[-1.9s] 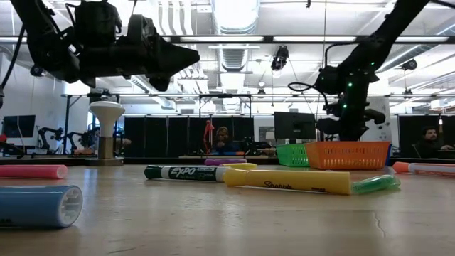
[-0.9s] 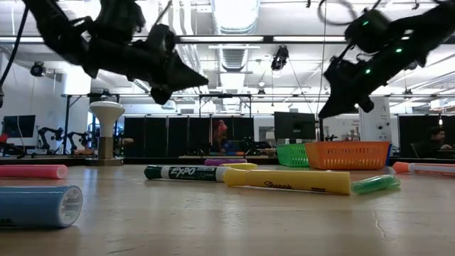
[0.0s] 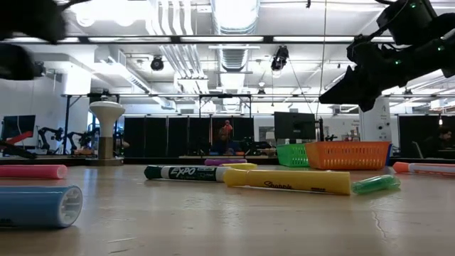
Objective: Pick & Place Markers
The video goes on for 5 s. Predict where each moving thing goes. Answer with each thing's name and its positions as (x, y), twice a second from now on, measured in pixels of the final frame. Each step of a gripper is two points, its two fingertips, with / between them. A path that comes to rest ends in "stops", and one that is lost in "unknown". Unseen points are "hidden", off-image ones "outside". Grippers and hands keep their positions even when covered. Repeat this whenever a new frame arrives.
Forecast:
translucent green highlighter: hidden hidden hidden hidden (40, 165) (136, 175) (130, 176) (125, 175) (163, 142) (211, 100) (256, 70)
dark green Expo marker: (190, 174) (190, 174) (190, 174) (190, 174) (193, 173) (200, 173) (211, 171) (225, 169) (232, 169) (237, 168) (241, 168)
robot's left gripper: outside outside outside outside outside (90, 132)/(90, 132) (121, 160)/(113, 162) (105, 183)/(98, 185) (189, 146)/(189, 145) (246, 82)/(247, 80) (250, 77)/(250, 75)
robot's right gripper: (319, 101)/(319, 102) (318, 96)/(318, 97) (318, 96)/(318, 97) (318, 97)/(318, 98) (318, 97)/(318, 98) (318, 98)/(318, 99) (318, 98)/(318, 99) (318, 100)/(319, 101) (317, 101)/(318, 102) (283, 67)/(283, 77) (248, 48)/(247, 63)

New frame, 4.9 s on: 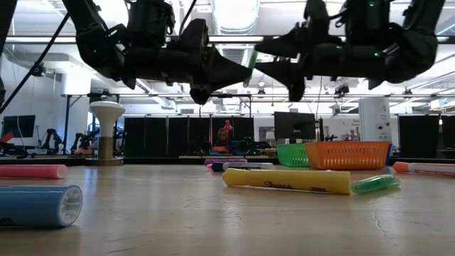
translucent green highlighter: (250, 67) (281, 81) (313, 95) (331, 104) hidden hidden hidden hidden hidden hidden hidden
dark green Expo marker: (242, 168) (240, 168) (237, 168) (236, 168) (236, 168) (236, 168) (236, 168) (236, 168) (238, 158) (242, 133) (246, 108)
robot's left gripper: (250, 77)/(250, 75) (249, 77)/(250, 76) (247, 80)/(249, 75) (243, 79)/(244, 76) (243, 83)/(243, 79) (242, 86)/(243, 83) (214, 82)/(214, 82) (195, 100)/(195, 100) (192, 104)/(192, 104) (192, 105)/(192, 105) (187, 113)/(187, 113)
robot's right gripper: (254, 50)/(253, 65) (245, 51)/(245, 55) (262, 60)/(263, 62) (337, 118)/(338, 118) (342, 147)/(344, 146) (335, 136)/(341, 135) (312, 112)/(312, 112) (278, 111)/(282, 115) (234, 150)/(244, 154) (237, 174)/(242, 174) (246, 112)/(250, 114)

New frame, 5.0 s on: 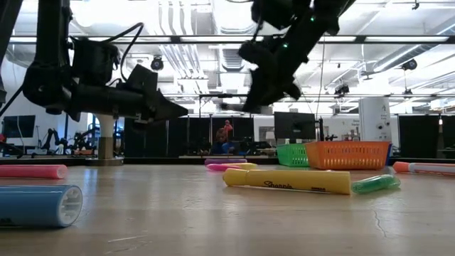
dark green Expo marker: (246, 108) (284, 132) hidden hidden hidden hidden hidden hidden hidden hidden hidden
robot's left gripper: (187, 113)/(187, 113) (184, 117)/(184, 117) (191, 130)/(191, 130) (199, 129)/(199, 129) (207, 108)/(207, 108) (195, 82)/(195, 82) (195, 83)/(195, 83) (195, 87)/(195, 87) (195, 87)/(195, 87) (195, 89)/(195, 89) (196, 92)/(196, 92)
robot's right gripper: (246, 112)/(250, 114) (287, 137)/(290, 137) (296, 154)/(300, 154) (293, 141)/(301, 140) (263, 123)/(265, 124) (237, 128)/(241, 129) (233, 154)/(238, 154) (238, 159)/(241, 160) (249, 164)/(251, 165) (241, 156)/(244, 157) (242, 161)/(243, 162)

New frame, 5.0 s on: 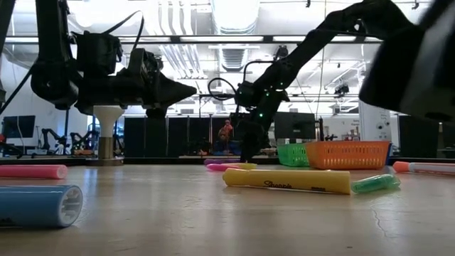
purple highlighter: (226, 162) (234, 159) (250, 163) (254, 164) (254, 164) (253, 165) (253, 165) (260, 155) (295, 121) (335, 140) hidden
robot's left gripper: (196, 92)/(196, 92) (196, 92)/(196, 92) (196, 92)/(196, 92) (196, 92)/(196, 92) (196, 92)/(196, 92) (196, 95)/(196, 95) (195, 98)/(195, 98) (195, 99)/(195, 99) (195, 99)/(195, 99) (196, 100)/(196, 100) (196, 103)/(196, 103)
robot's right gripper: (242, 161)/(243, 162) (250, 154)/(251, 154) (277, 109)/(278, 110) (253, 132)/(256, 135) (251, 158)/(254, 160) (250, 156)/(252, 157) (258, 162)/(257, 164) (263, 165)/(263, 165) (311, 120)/(309, 120) (345, 147)/(343, 146) (315, 117)/(317, 121)

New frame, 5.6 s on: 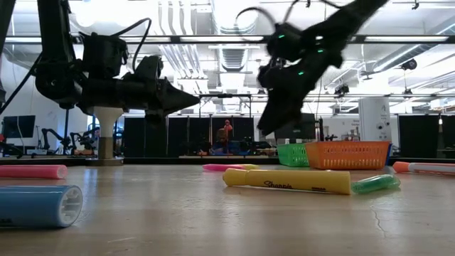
slim pink highlighter: (225, 168) (225, 168) (225, 168) (225, 167) (245, 147) (301, 115) (347, 135) hidden hidden hidden hidden
robot's left gripper: (198, 102)/(198, 102) (198, 104)/(198, 104) (188, 107)/(188, 107) (178, 104)/(178, 104) (178, 103)/(178, 103) (184, 104)/(184, 104) (194, 109)/(194, 109) (198, 102)/(198, 102) (187, 119)/(187, 119) (178, 127)/(178, 127) (183, 124)/(183, 124)
robot's right gripper: (259, 127)/(263, 133) (230, 145)/(233, 148) (228, 161)/(232, 162) (229, 171)/(232, 171) (229, 142)/(230, 143) (308, 114)/(310, 114) (349, 139)/(351, 139) (350, 148)/(354, 148) (349, 149)/(355, 148) (349, 145)/(352, 144) (348, 139)/(351, 138)

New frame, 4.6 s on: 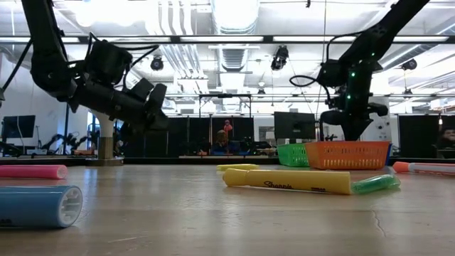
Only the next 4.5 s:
slim yellow highlighter: (237, 168) (237, 168) (237, 168) (237, 168) (237, 168) (237, 168) (237, 168) (237, 168) (234, 167) (227, 168)
robot's left gripper: (177, 129)/(177, 129) (186, 121)/(186, 121) (200, 111)/(200, 111) (220, 90)/(220, 90) (236, 103)/(236, 103) (233, 118)/(234, 117) (229, 149)/(229, 149) (223, 169)/(223, 169) (211, 176)/(211, 176) (204, 180)/(205, 180)
robot's right gripper: (348, 144)/(352, 143) (347, 137)/(351, 137) (340, 125)/(343, 124) (320, 108)/(322, 108) (318, 105)/(320, 106) (318, 101)/(320, 101) (316, 99)/(318, 100) stops

